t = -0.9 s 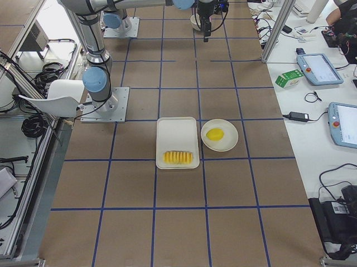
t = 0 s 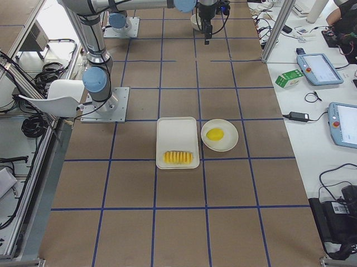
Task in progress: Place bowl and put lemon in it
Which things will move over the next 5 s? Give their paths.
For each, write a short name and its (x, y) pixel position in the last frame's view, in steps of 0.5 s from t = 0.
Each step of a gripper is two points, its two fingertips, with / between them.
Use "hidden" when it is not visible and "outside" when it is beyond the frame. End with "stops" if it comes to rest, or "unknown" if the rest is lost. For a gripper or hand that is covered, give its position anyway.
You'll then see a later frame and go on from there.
yellow lemon: (215, 134) (215, 134) (215, 134) (215, 134) (215, 134) (215, 134) (216, 113) (215, 90) (210, 71) (204, 51) (202, 50)
white bowl: (200, 22) (200, 22) (200, 22) (200, 22) (200, 22) (201, 25) hidden hidden hidden (199, 54) (199, 54)
right gripper: (207, 45)/(206, 39) (217, 76)/(216, 70) (219, 104)/(218, 97) (221, 132)/(220, 124) (221, 141)/(220, 132) (221, 140)/(220, 133) (222, 118)/(221, 112) (221, 95)/(220, 89) (215, 75)/(214, 70) (210, 55)/(209, 50) (207, 52)/(207, 47)
left gripper: outside outside outside (200, 20)/(200, 17) (199, 19)/(199, 17) (201, 21)/(201, 19) (200, 35)/(200, 33) (199, 46)/(199, 44) outside outside outside

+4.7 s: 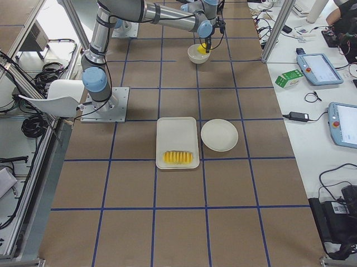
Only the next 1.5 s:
yellow lemon: (203, 49) (201, 51) (200, 53) (199, 55)

